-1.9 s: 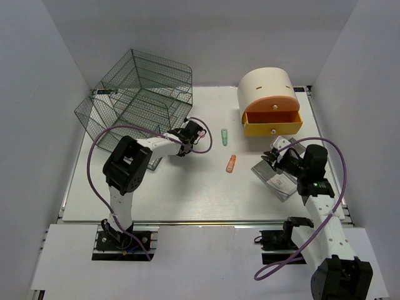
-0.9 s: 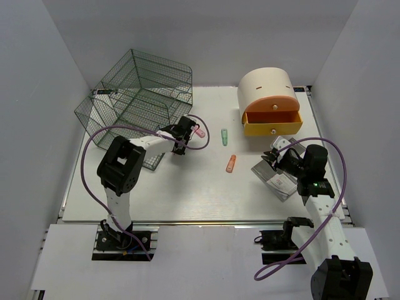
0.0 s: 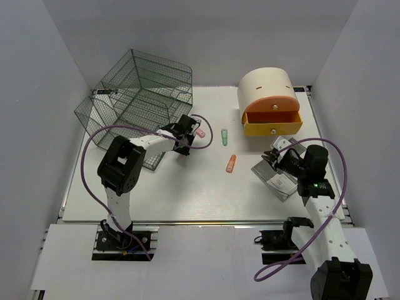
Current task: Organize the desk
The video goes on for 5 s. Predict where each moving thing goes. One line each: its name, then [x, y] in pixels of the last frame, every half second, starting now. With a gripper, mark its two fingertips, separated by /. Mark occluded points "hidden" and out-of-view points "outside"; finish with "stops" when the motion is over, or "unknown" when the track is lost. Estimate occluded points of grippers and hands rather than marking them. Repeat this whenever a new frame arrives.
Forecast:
thin pink pen: [182, 146] [187, 148] [221, 116] [256, 109] [268, 111] hidden hidden hidden hidden hidden hidden
yellow drawer: [273, 123] [273, 123] [273, 123] [273, 123] [273, 123] [273, 123] [273, 123] [272, 121] [270, 117] stops
robot's left gripper: [182, 152]/[185, 153] [188, 155]/[189, 156] [215, 122]/[216, 123] [251, 114]/[251, 115] [263, 113]/[264, 115] [260, 109]/[262, 112] [211, 139]/[211, 139] [203, 150]/[203, 150] [201, 149]/[203, 152] stops
robot's right gripper: [262, 155]/[264, 152] [262, 155]/[264, 152] [273, 145]/[273, 145] [281, 142]/[281, 142] [283, 141]/[283, 141] [281, 141]/[281, 141] [266, 135]/[266, 135] [257, 134]/[257, 134] [262, 125]/[262, 125] [263, 117]/[263, 117] [259, 143]/[262, 142]

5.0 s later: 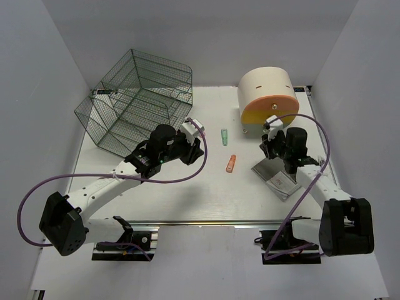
orange highlighter: [231, 164] [231, 164] [231, 164] [231, 164] [231, 164] [231, 164] [231, 164] [231, 164] hidden hidden [223, 171]
robot's left gripper: [199, 147]/[204, 152] [199, 147]/[204, 152] [199, 147]/[204, 152] [199, 148]/[204, 153] [199, 148]/[203, 153] [199, 148]/[203, 153] [198, 147]/[203, 151] [188, 138]/[194, 143] [182, 139]/[189, 143] stops
robot's right gripper: [260, 145]/[263, 144] [265, 143]/[273, 144] [265, 129]/[270, 131] [264, 127]/[268, 129] [267, 131]/[269, 133] [266, 142]/[273, 146] [251, 147]/[253, 143] [235, 167]/[229, 156] [235, 171]/[226, 164] [233, 168]/[229, 164] [224, 172]/[222, 168]

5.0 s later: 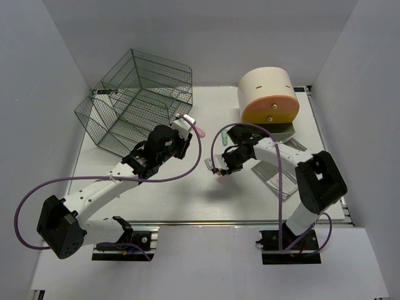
orange highlighter: [223, 171] hidden hidden hidden hidden [266, 131] stops
pink highlighter: [199, 131] [199, 131] [199, 131] hidden [199, 131] [199, 131] [199, 131] [199, 134] [211, 143] [228, 136] [245, 126]
robot's left gripper: [182, 139]/[189, 143] [185, 142]/[191, 146] [197, 143]/[208, 147] [201, 140]/[214, 138] [204, 130]/[212, 125] [191, 135]/[202, 129] [192, 134]/[202, 129] [193, 135]/[197, 134] [207, 145]/[212, 147] [241, 121]/[243, 126] [257, 119]/[259, 124]
robot's right gripper: [224, 172]/[222, 168] [243, 143]/[244, 137] [256, 134]/[256, 129] [261, 131]/[263, 119] [258, 126]/[258, 126] [251, 142]/[251, 142] [255, 140]/[255, 140] [257, 139]/[257, 139] [262, 138]/[263, 137] [281, 132]/[281, 132] [287, 131]/[287, 131]

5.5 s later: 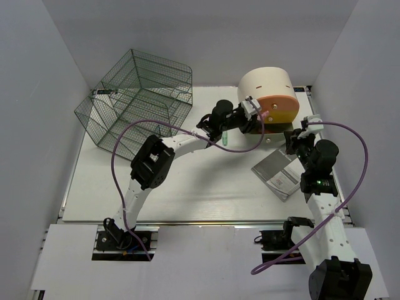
robot's left gripper: [258, 116]/[261, 122] [257, 117]/[257, 118] [183, 129]/[195, 135] [162, 141]/[178, 147] [158, 139]/[174, 145] [157, 139]/[173, 144] [155, 139]/[172, 145] stops
robot's right gripper: [286, 131]/[286, 131] [276, 134]/[279, 133] [231, 153]/[232, 151] [210, 140]/[221, 134] [219, 140]/[230, 137] [226, 137]/[228, 137] [223, 145]/[225, 142] [246, 136]/[248, 131] [260, 126]/[260, 122] [260, 128]/[260, 126] [257, 152]/[257, 152]

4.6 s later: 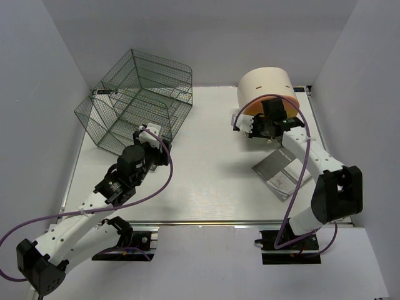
robot's left gripper: [154, 139]/[170, 144] [154, 139]/[170, 144] [154, 139]/[170, 144] [153, 139]/[170, 144] [153, 140]/[169, 145] [155, 140]/[169, 145] [157, 140]/[171, 146] [157, 140]/[172, 146] [157, 140]/[172, 146] [159, 141]/[173, 147] [183, 149]/[194, 160]
robot's right gripper: [258, 129]/[258, 129] [257, 152]/[257, 152] [261, 133]/[261, 133] [260, 128]/[260, 128] [260, 126]/[260, 126] [277, 134]/[295, 129] [296, 158]/[316, 163] [299, 168]/[317, 176] [301, 167]/[311, 173] [307, 165]/[307, 165] [306, 158]/[306, 158]

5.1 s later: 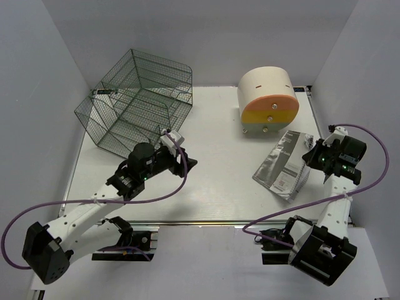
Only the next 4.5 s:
grey and white booklet: [286, 165] [274, 161] [264, 162] [260, 161] [261, 161] [239, 147] [174, 117] [129, 95] [120, 90] [97, 96]
robot's left gripper: [186, 150]/[197, 161] [205, 144]/[217, 156] [224, 145]/[233, 157] [249, 143]/[253, 153] [254, 150]/[254, 151] [237, 144]/[238, 145] [151, 111]/[153, 111] [121, 101]/[123, 100] [120, 95]/[121, 94] [102, 97]/[104, 96]
robot's right gripper: [305, 156]/[305, 156] [290, 151]/[290, 151] [279, 155]/[279, 155] [275, 156]/[275, 156] [273, 160]/[273, 160] [271, 161]/[282, 151] [279, 152]/[279, 152] [275, 153]/[275, 153] stops

